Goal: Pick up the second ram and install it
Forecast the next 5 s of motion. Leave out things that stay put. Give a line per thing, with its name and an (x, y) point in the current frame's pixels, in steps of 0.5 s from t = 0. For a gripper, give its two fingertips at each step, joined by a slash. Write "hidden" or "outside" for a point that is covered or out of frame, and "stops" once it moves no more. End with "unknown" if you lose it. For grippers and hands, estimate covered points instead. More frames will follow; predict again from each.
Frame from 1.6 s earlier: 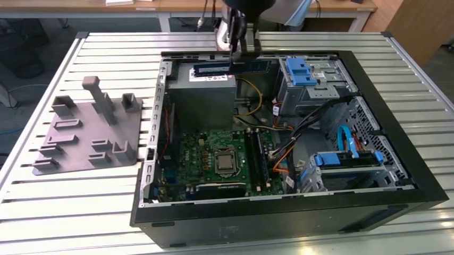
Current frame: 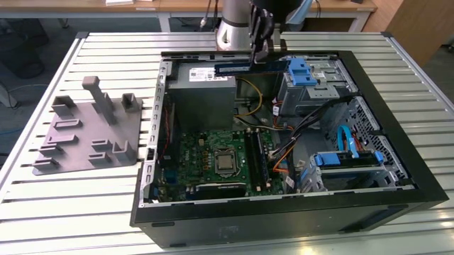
blue RAM stick: (252, 68) (258, 68) (264, 68) (268, 68) (269, 69) (270, 73) (269, 77) (269, 83) (269, 90) (268, 98) (268, 101)
gripper: (254, 70)/(255, 72) (259, 70)/(260, 72) (265, 70)/(265, 72) (270, 70)/(270, 72) (270, 71)/(271, 72) (270, 75)/(270, 77) (270, 78)/(271, 80) (271, 85)/(271, 87) (271, 94)/(271, 95) (271, 101)/(271, 102) (270, 106)/(271, 107)

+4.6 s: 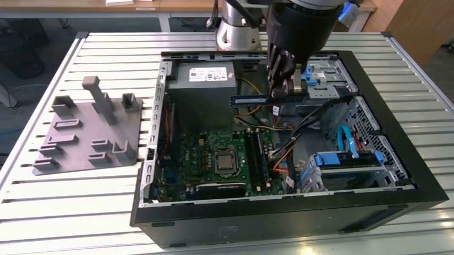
blue RAM stick: (268, 99) (268, 102) (268, 105) (267, 108) (267, 109) (267, 111) (267, 112) (267, 115) (267, 119) (263, 121) (260, 122)
gripper: (271, 102)/(271, 104) (270, 106)/(271, 108) (270, 109)/(271, 110) (270, 110)/(270, 112) (270, 112)/(270, 114) (269, 113)/(270, 115) (269, 115)/(270, 116) (269, 117)/(269, 119) (269, 121)/(269, 123) (265, 124)/(265, 126) (259, 123)/(259, 125)

